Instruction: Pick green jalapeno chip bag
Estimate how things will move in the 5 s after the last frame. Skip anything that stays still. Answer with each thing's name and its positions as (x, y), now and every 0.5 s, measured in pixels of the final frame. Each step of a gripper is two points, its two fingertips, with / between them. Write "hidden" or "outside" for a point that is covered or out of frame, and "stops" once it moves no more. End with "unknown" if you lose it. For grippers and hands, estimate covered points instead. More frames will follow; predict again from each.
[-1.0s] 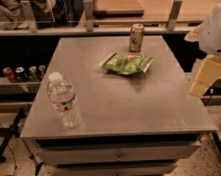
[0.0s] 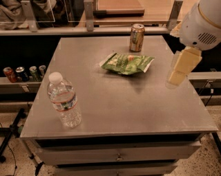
green jalapeno chip bag: (127, 64) (127, 64) (127, 64) (127, 64) (127, 64) (127, 64) (129, 62) (132, 56) (136, 46) (138, 38) (139, 31)
robot gripper with yellow fingers: (171, 86)/(171, 34) (149, 81)/(155, 38) (133, 80)/(141, 45) (126, 78)/(134, 50) (124, 76)/(129, 56) (126, 74)/(129, 59) (130, 67)/(132, 57) (136, 57)/(137, 51) (140, 48)/(141, 42) (142, 39)/(143, 33) (143, 32)/(144, 26)

